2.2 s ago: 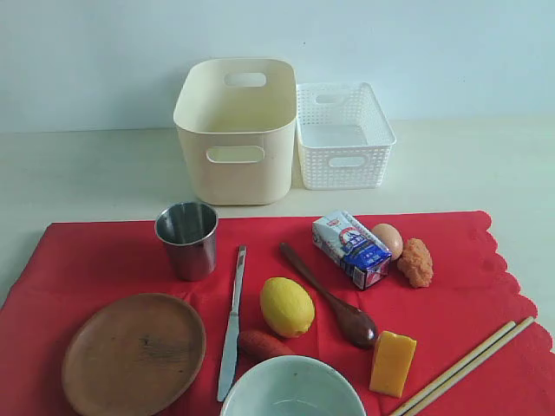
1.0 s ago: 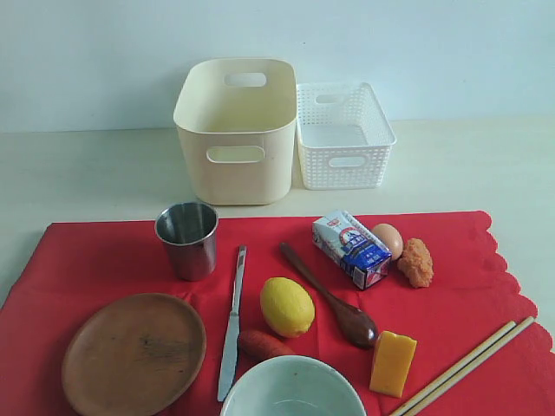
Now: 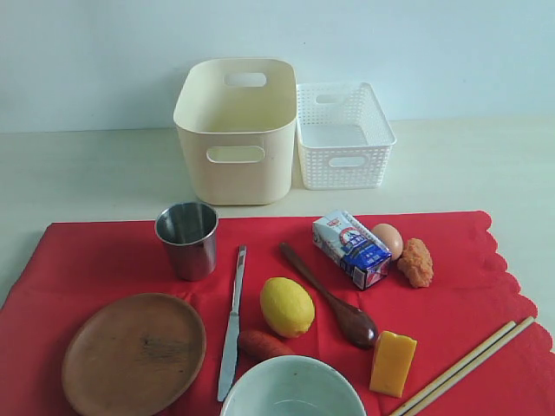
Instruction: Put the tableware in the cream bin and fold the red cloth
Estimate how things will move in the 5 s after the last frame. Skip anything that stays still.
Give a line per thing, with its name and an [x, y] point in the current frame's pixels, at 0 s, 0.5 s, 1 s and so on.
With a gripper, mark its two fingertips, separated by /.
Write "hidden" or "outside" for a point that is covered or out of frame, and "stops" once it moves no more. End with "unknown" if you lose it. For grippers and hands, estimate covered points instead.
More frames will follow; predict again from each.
robot's right gripper: outside outside outside outside outside outside [459, 203]/[469, 201] [384, 220]/[438, 199] [332, 231]/[378, 200] [326, 259]/[366, 233] [332, 258]/[362, 240]

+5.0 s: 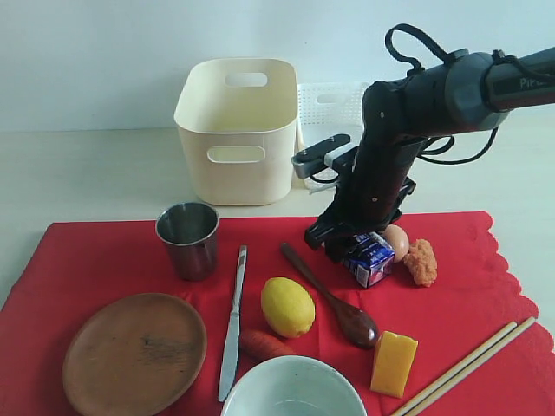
blue and white milk carton: [359, 252] [367, 182] [374, 107] [374, 89] [358, 116] [345, 137] [343, 139] [340, 141] stops
robot's right gripper: [332, 258]/[362, 240] [329, 173]/[364, 155] [351, 78]/[391, 68] [341, 78]/[375, 71] [321, 111]/[350, 101] [323, 135]/[349, 121] [330, 99]/[367, 76] [370, 97]/[416, 80] [389, 176]/[442, 164] [367, 214]/[417, 206] [359, 239]/[407, 234]

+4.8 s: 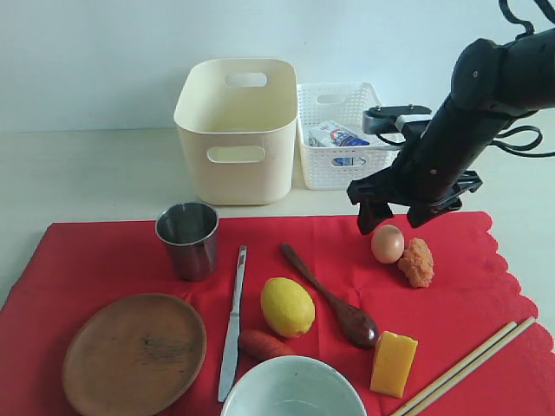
brown egg: [388, 244] [386, 244] [382, 248] [365, 205] [347, 85] hidden hidden [369, 130] [347, 128] [318, 125] [318, 125]
robot's right gripper: [360, 228]/[408, 223] [358, 241]/[404, 238] [359, 253]/[393, 252] [338, 207]/[370, 208] [322, 81]/[354, 81] [323, 101]/[350, 89] [339, 106]/[364, 94] [346, 115]/[370, 101] [352, 114]/[390, 98] [382, 111]/[427, 98] [356, 177]/[396, 154]

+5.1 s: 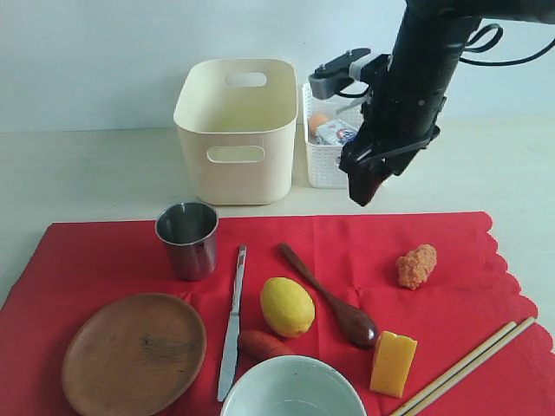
orange fried chicken piece: [416, 266] [416, 266] [416, 266] [416, 266] [415, 268] [401, 248] [395, 261] [396, 240] [356, 140] [344, 76] [336, 92]
robot's right gripper: [357, 197]/[391, 170] [391, 236]/[414, 200] [400, 275]/[414, 237] [415, 275]/[406, 243] [434, 279]/[422, 248] [425, 272]/[414, 241] [427, 278]/[420, 252] [426, 261]/[422, 234] [355, 166]/[377, 147] [348, 94]/[375, 85] [336, 129]/[358, 119]

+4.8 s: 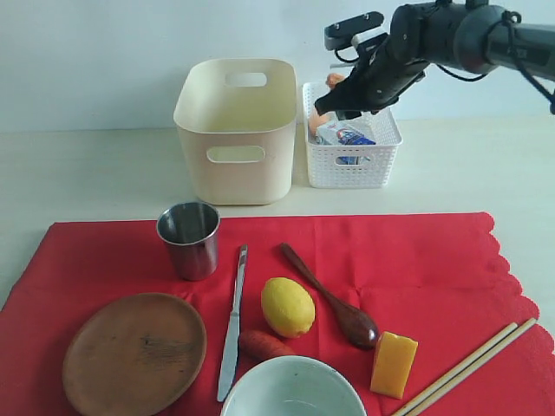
orange fried chicken piece: [339, 83] [331, 105] [322, 127] [317, 140] stops
yellow lemon: [287, 307] [287, 307] [287, 307] [287, 307] [287, 307] [287, 307] [287, 307] [287, 307] [287, 307] [287, 307] [306, 265]
robot's right gripper: [337, 115]/[361, 106] [336, 141]/[359, 129] [342, 120]/[381, 105] [370, 130]/[410, 119] [372, 206]/[411, 197] [321, 231]/[353, 217] [276, 299]/[305, 274] [261, 303]/[299, 267] [264, 300]/[306, 266] [259, 315]/[299, 286] [258, 313]/[295, 289]

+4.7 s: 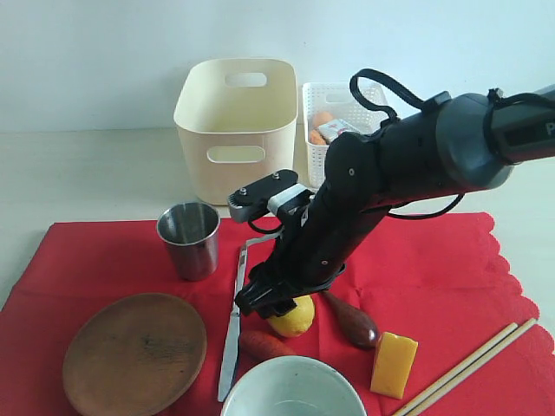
yellow lemon: [287, 307] [318, 237] [349, 168] [368, 114] [342, 121] [333, 140] [335, 145] [336, 150] stops
robot's right gripper: [261, 313]/[297, 288] [253, 296]/[291, 272] [305, 164]/[347, 151] [350, 96]/[390, 91] [318, 113]/[351, 106] [312, 140]/[342, 132] [328, 106]/[372, 97] [367, 160]/[413, 150] [402, 197]/[454, 183] [417, 309]/[465, 278] [412, 351]/[465, 326]

